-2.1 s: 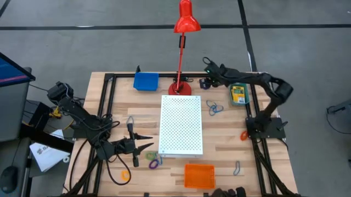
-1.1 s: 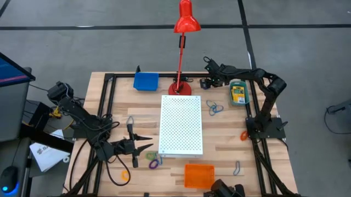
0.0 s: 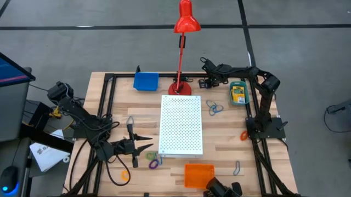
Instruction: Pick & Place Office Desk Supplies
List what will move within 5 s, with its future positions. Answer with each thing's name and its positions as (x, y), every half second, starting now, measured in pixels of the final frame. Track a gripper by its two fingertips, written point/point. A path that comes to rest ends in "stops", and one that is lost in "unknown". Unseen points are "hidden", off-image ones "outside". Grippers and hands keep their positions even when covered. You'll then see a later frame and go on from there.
dark blue hair tie: (205, 83) (204, 82) (206, 84) (204, 102) (204, 140) (203, 166) (201, 179) (202, 177) stops
robot's left gripper: (153, 139)/(153, 143) (153, 139)/(153, 143) (153, 139)/(153, 143) (153, 143)/(154, 148) (154, 144)/(154, 149) (153, 143)/(154, 148) (153, 143)/(154, 148) (152, 147)/(152, 152) (150, 150)/(150, 155) stops
robot's right gripper: (208, 86)/(209, 86) (208, 83)/(208, 83) (213, 81)/(213, 81) (206, 101)/(206, 101) (211, 143)/(211, 143) (208, 172)/(208, 172) (204, 178)/(204, 178) (204, 177)/(207, 174) (223, 161)/(227, 158) (233, 151)/(236, 148) (240, 145)/(241, 140)

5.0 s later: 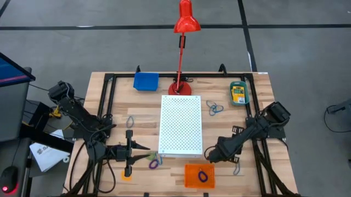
red-orange hair tie: hidden hidden hidden hidden hidden hidden (223, 160) (212, 178) (207, 176) (192, 179) (192, 179)
robot's right gripper: (240, 145)/(241, 140) (243, 142)/(245, 136) (242, 141)/(244, 136) (243, 141)/(245, 136) (243, 139)/(243, 139) (239, 140)/(239, 140) (224, 159)/(224, 159) (209, 179)/(209, 179) (203, 180)/(204, 179) (211, 171)/(215, 166) (223, 168)/(228, 164)

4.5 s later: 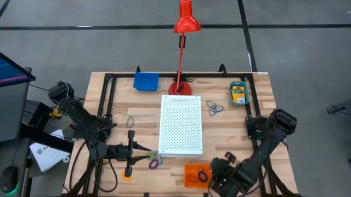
yellow hair tie: (126, 176) (126, 176) (126, 176) (126, 176) (126, 176) (126, 176) (126, 176) (128, 175) (139, 172) (154, 178) (167, 188)
robot's left gripper: (151, 151)/(151, 156) (151, 151)/(151, 156) (151, 151)/(151, 156) (146, 150)/(145, 154) (127, 163)/(127, 167) (121, 173)/(121, 177) (126, 173)/(125, 176) (128, 169)/(128, 173) (136, 167)/(136, 168) (151, 175)/(151, 175) (165, 182)/(165, 182)
robot's right gripper: (211, 171)/(215, 166) (223, 168)/(228, 164) (211, 175)/(214, 170) (201, 192)/(201, 184) (204, 180)/(205, 173) (211, 176)/(212, 168) (212, 174)/(213, 165) stops

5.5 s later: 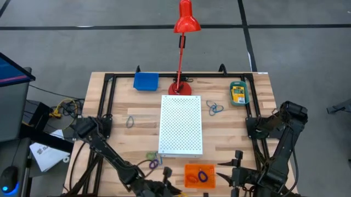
yellow hair tie: (183, 196) (196, 185) (195, 179) (193, 174) stops
robot's left gripper: (182, 191)/(182, 191) (193, 183)/(193, 183) (193, 177)/(193, 178) (193, 174)/(193, 179) (171, 175)/(170, 182) (143, 157)/(146, 162) (143, 147)/(146, 153) (148, 147)/(149, 153) (151, 151)/(151, 156) (152, 152)/(153, 154) (153, 154)/(153, 154)

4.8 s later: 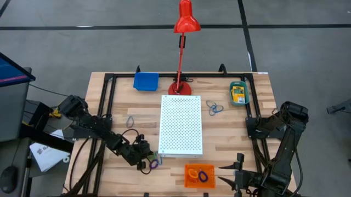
green hair tie: (152, 156) (149, 164) (146, 172) (144, 182) hidden (192, 183) (195, 181) stops
robot's left gripper: (153, 153)/(153, 153) (151, 156)/(151, 156) (148, 164)/(148, 164) (152, 193)/(152, 193) outside (192, 183)/(192, 183) (196, 177)/(196, 178) (194, 177)/(193, 183) outside (154, 185)/(154, 191) (155, 165)/(157, 170)

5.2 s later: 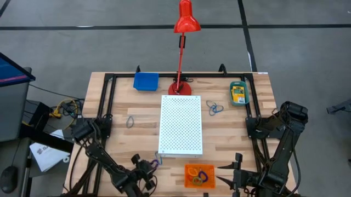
purple hair tie: (154, 164) (154, 164) (154, 164) (154, 164) (153, 163) (152, 167) (151, 178) (150, 189) hidden hidden hidden
robot's left gripper: (153, 163)/(156, 168) (154, 161)/(157, 166) (154, 162)/(156, 167) (152, 159)/(154, 164) (152, 160)/(153, 162) (145, 165)/(145, 165) (143, 163)/(143, 163) (146, 184)/(146, 184) outside outside (195, 188)/(195, 188)

